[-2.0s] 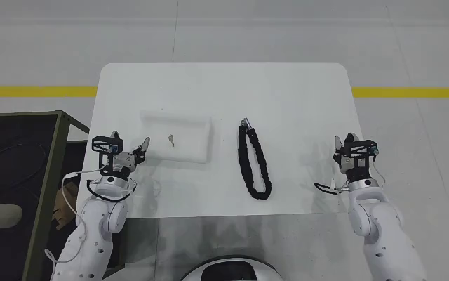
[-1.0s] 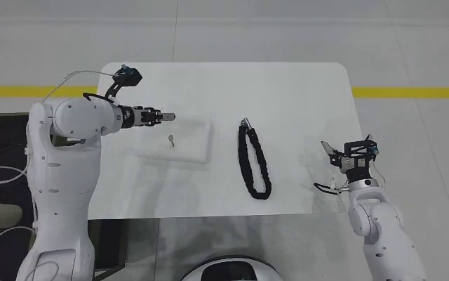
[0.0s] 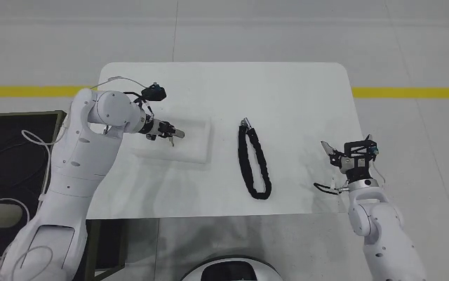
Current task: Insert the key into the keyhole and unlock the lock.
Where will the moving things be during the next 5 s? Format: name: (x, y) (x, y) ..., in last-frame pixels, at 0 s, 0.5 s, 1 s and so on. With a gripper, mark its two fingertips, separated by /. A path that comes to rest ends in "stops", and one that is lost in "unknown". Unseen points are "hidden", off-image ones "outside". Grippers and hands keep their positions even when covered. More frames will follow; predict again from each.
small metal key: (171, 140) (172, 140) (170, 137) (165, 120) (166, 104) stops
robot's left gripper: (154, 131)/(185, 135) (170, 134)/(174, 135) (171, 133)/(172, 133) (164, 113)/(164, 113) (162, 99)/(162, 99) stops
robot's right gripper: (320, 143)/(367, 137) (320, 143)/(367, 137) (320, 143)/(367, 137) (320, 143)/(367, 136) (320, 143)/(367, 137) (320, 143)/(367, 137) (314, 143)/(359, 136) (252, 153)/(278, 127) (243, 146)/(269, 126) (247, 149)/(273, 131) (244, 150)/(267, 133)

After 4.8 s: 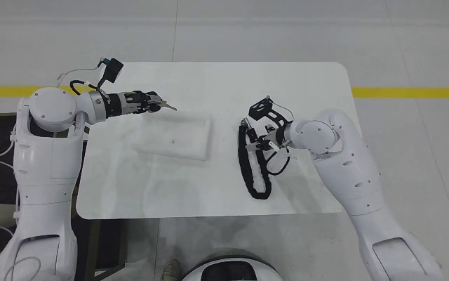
small metal key: (166, 105) (166, 105) (166, 105) (166, 105) (166, 105) (166, 105) (166, 105) (184, 100) (199, 112) (207, 122) (210, 124)
black sleeved chain lock: (254, 159) (254, 159) (254, 160) (254, 157) (253, 150) (250, 146) (248, 141) (241, 145) (241, 144) (237, 152) (234, 151)
robot's left gripper: (162, 99)/(162, 99) (162, 99)/(162, 99) (162, 99)/(162, 99) (162, 99)/(162, 99) (162, 99)/(162, 99) (162, 99)/(162, 99) (162, 99)/(162, 99) (177, 95)/(177, 95) (192, 107)/(192, 107) (198, 118)/(198, 117) (201, 119)/(201, 119)
robot's right gripper: (246, 150)/(268, 133) (247, 145)/(263, 133) (246, 142)/(259, 132) (255, 129)/(256, 129) (262, 122)/(262, 122) (261, 120)/(261, 120) (255, 119)/(255, 119) (247, 133)/(247, 133) (244, 133)/(244, 133) (242, 137)/(242, 137) (239, 137)/(239, 137)

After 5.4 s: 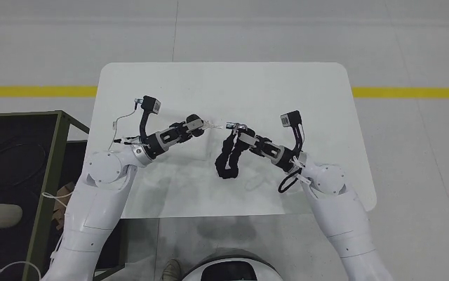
small metal key: (213, 126) (214, 125) (215, 124) (216, 126) (217, 127) (216, 127) (215, 127) (209, 123) (201, 112) (198, 99) (208, 98)
black sleeved chain lock: (232, 150) (232, 150) (232, 151) (232, 152) (231, 152) (231, 151) (232, 150) (237, 146) (247, 141) (255, 139) (260, 144)
robot's left gripper: (203, 120)/(203, 120) (204, 120)/(204, 120) (206, 119)/(206, 119) (208, 121)/(208, 121) (210, 124)/(210, 124) (209, 123)/(209, 123) (211, 125)/(211, 125) (202, 118)/(202, 118) (190, 103)/(190, 103) (186, 100)/(186, 100) (210, 109)/(210, 109)
robot's right gripper: (238, 136)/(238, 136) (238, 136)/(238, 136) (237, 137)/(237, 137) (238, 138)/(238, 138) (237, 140)/(237, 140) (237, 136)/(237, 136) (235, 138)/(235, 138) (249, 127)/(249, 127) (254, 126)/(254, 127) (258, 125)/(258, 126) (268, 127)/(268, 127)

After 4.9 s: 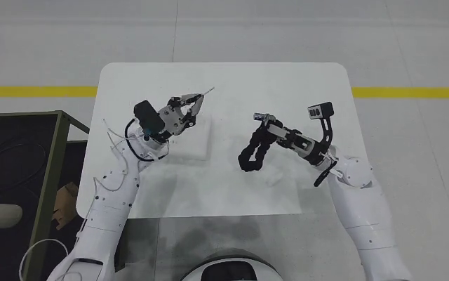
small metal key: (206, 93) (217, 117) (222, 135) (224, 151) (224, 158) (225, 159) (227, 160) stops
black sleeved chain lock: (259, 143) (263, 151) (265, 157) (257, 169) (251, 176) (249, 176) (248, 177) (247, 179) (244, 180) stops
robot's left gripper: (203, 94)/(203, 95) (217, 119)/(217, 119) (214, 133)/(215, 134) (221, 156)/(221, 156) (220, 163)/(220, 163) stops
robot's right gripper: (266, 128)/(266, 128) (268, 134)/(268, 134) (276, 136)/(276, 136) (258, 162)/(258, 161) (253, 169)/(252, 169) (254, 164)/(254, 164) (253, 165)/(253, 165) (252, 166)/(252, 165) (249, 167)/(249, 167) stops

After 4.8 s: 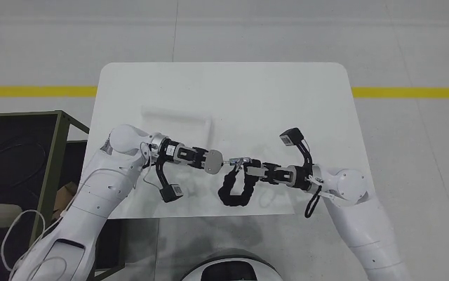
small metal key: (227, 162) (231, 154) (235, 146) (239, 139) (242, 133) (240, 132) (236, 133) (232, 134) (231, 136) stops
black sleeved chain lock: (239, 182) (244, 176) (248, 171) (251, 165) (254, 160) (252, 159) (249, 159) (246, 159) (244, 159) stops
robot's left gripper: (223, 166)/(223, 166) (196, 137)/(212, 155) (174, 112)/(205, 147) (181, 83)/(195, 133) (177, 79)/(191, 122) (199, 105)/(180, 92) (222, 133)/(214, 126) (227, 140)/(222, 135) (226, 137)/(226, 137) (227, 140)/(227, 140) (229, 145)/(229, 146)
robot's right gripper: (245, 171)/(245, 171) (256, 159)/(256, 159) (259, 157)/(259, 157) (260, 149)/(260, 149) (260, 150)/(260, 150) (262, 136)/(262, 136) (257, 141)/(257, 141) (254, 145)/(254, 145) (251, 147)/(251, 147) (251, 148)/(251, 148) (249, 152)/(249, 152)

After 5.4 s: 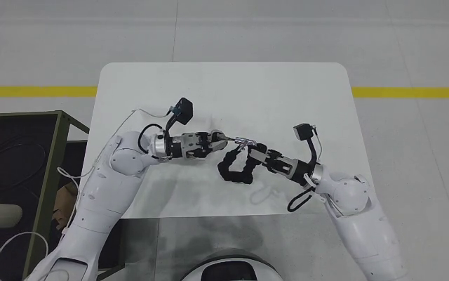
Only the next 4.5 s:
small metal key: (227, 138) (227, 140) (227, 140) (227, 142) (228, 142) (229, 143) (231, 147) (240, 140) (251, 131) (262, 122)
black sleeved chain lock: (241, 162) (240, 162) (240, 162) (241, 162) (242, 162) (243, 162) (244, 164) (249, 160) (256, 154) (262, 148)
robot's left gripper: (227, 141)/(227, 141) (228, 141)/(228, 142) (228, 140)/(228, 144) (216, 119)/(223, 157) (221, 126)/(227, 151) (226, 137)/(226, 138) (232, 145)/(232, 146) (231, 146)/(231, 147) (221, 126)/(231, 168) (218, 123)/(230, 171)
robot's right gripper: (249, 152)/(249, 152) (248, 151)/(248, 151) (249, 149)/(249, 149) (250, 150)/(250, 150) (250, 150)/(250, 150) (250, 150)/(250, 150) (253, 149)/(253, 149) (252, 151)/(252, 151) (278, 125)/(279, 125) (272, 132)/(273, 131)

